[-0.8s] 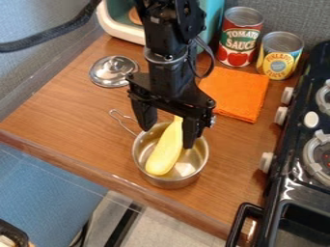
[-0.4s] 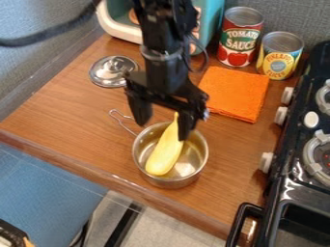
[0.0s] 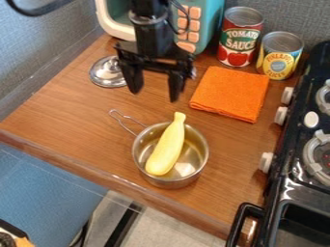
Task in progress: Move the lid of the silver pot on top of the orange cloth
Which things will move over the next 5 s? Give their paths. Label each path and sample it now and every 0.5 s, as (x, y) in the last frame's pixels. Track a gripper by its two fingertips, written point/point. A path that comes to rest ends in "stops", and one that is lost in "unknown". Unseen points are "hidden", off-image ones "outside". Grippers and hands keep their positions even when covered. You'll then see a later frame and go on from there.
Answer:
silver pot lid: (114, 71) (114, 71) (114, 71) (115, 71) (116, 71) (130, 65) (171, 66) (217, 80) (234, 92) (231, 96) (230, 95)
black robot gripper: (135, 93)/(174, 101) (118, 63)/(152, 67) (106, 57)/(137, 60) (109, 63)/(129, 65) (111, 68)/(122, 70) (125, 65)/(132, 67) (166, 66)/(173, 68) (211, 79)/(220, 81) (226, 88)/(238, 91) (216, 92)/(239, 98) (217, 64)/(254, 77)

